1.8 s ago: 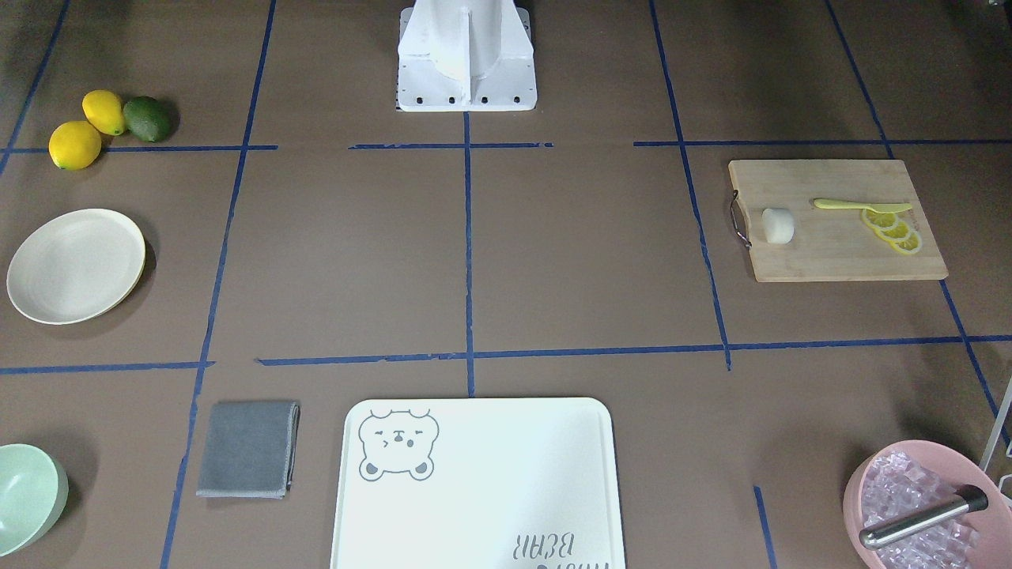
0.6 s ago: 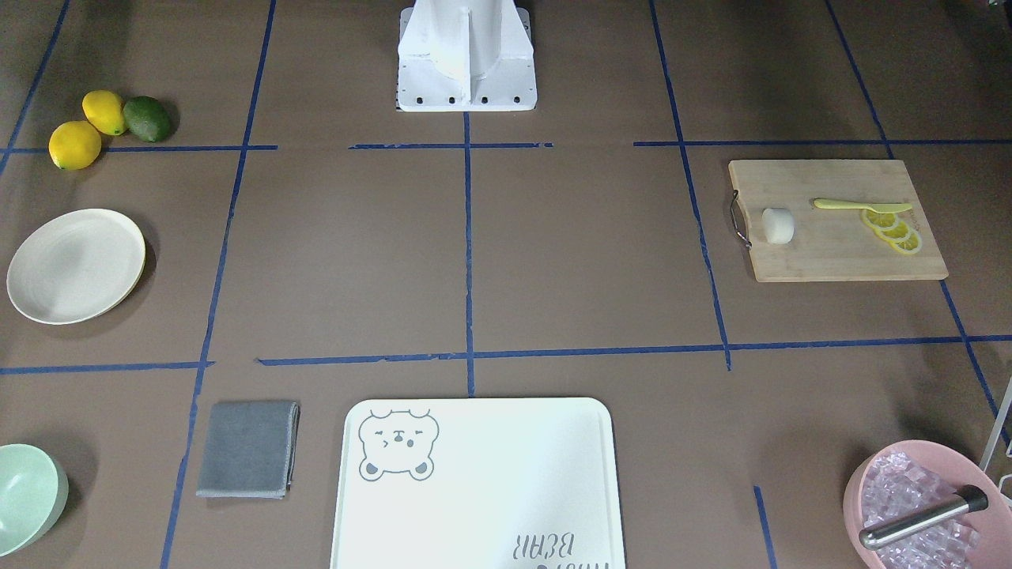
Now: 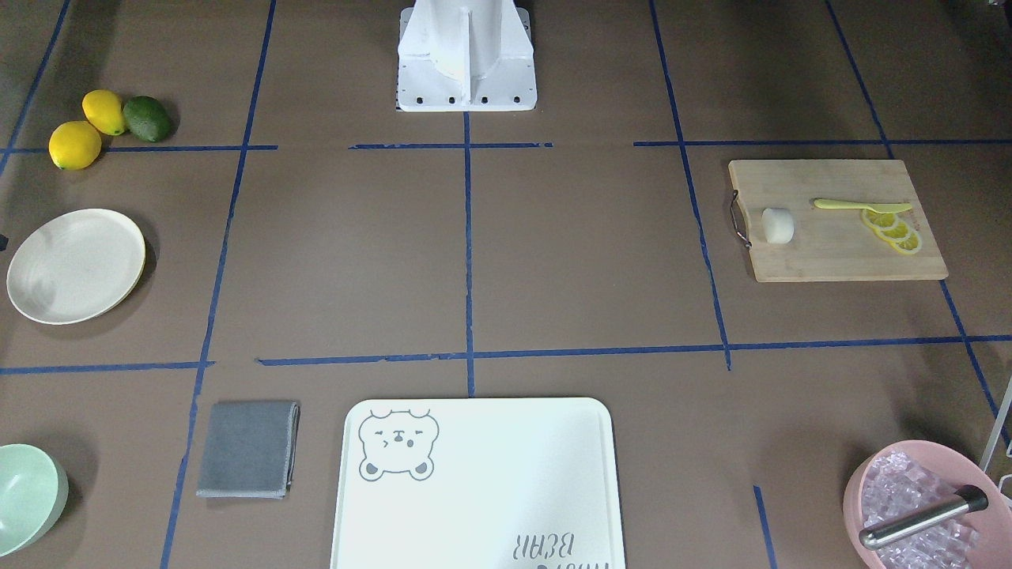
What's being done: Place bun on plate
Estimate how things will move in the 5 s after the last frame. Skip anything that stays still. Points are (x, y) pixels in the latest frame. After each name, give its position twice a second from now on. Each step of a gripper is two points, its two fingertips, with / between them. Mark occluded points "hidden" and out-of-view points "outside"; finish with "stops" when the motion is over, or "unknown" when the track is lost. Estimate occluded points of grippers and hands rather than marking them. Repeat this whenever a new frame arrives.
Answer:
white round plate: (76, 266) (76, 266) (76, 266) (90, 269) (148, 285) (276, 294) (351, 284) (427, 274) (482, 267) stops
left gripper: (5, 242)/(2, 248) (14, 249)/(11, 255) (24, 256)/(20, 262) (42, 266)/(38, 272) (88, 286)/(83, 294) (217, 295)/(212, 303) (296, 282)/(290, 290) (376, 269)/(369, 278) (411, 271)/(405, 284) outside outside

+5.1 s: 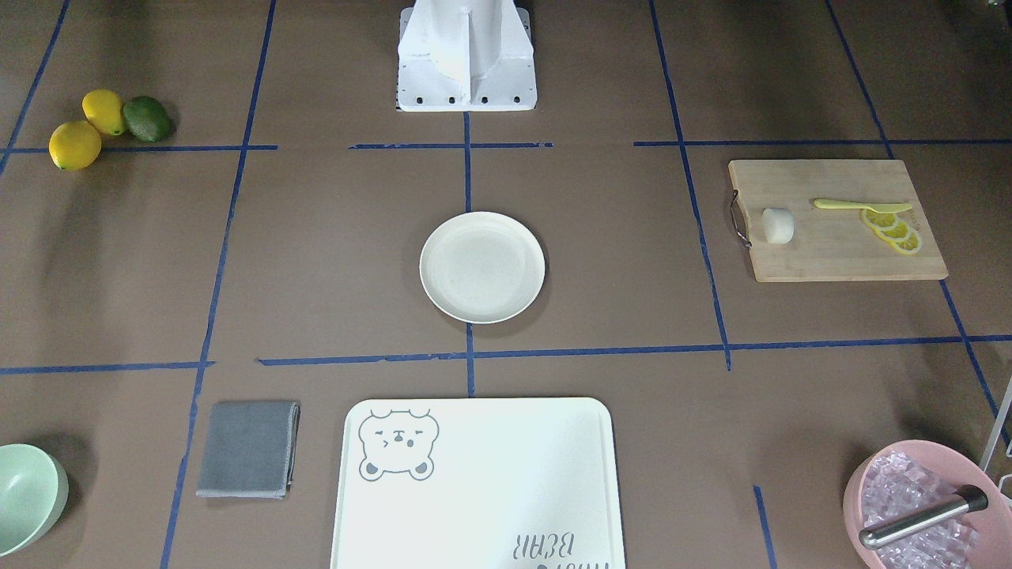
right gripper: outside outside outside outside outside (995, 214)/(1010, 220) (939, 223)/(976, 231) (884, 232)/(941, 240) (836, 225)/(891, 232) (787, 219)/(840, 225) (754, 216)/(803, 220)

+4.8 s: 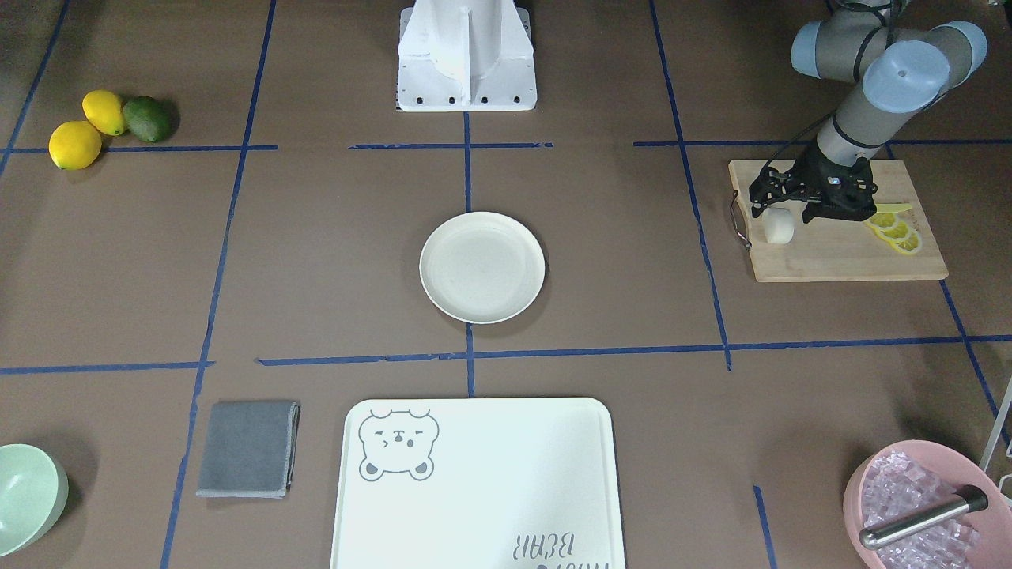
small white bun: (776, 226) (772, 228) (767, 230) (721, 232) (633, 234) (547, 245) (477, 257) stops
right gripper: (754, 215)/(806, 220) (754, 219)/(796, 222) (754, 224)/(785, 223) (709, 227)/(734, 226) (621, 228)/(646, 229) (534, 240)/(559, 241) (463, 255)/(491, 255) (456, 249)/(492, 250) outside outside outside

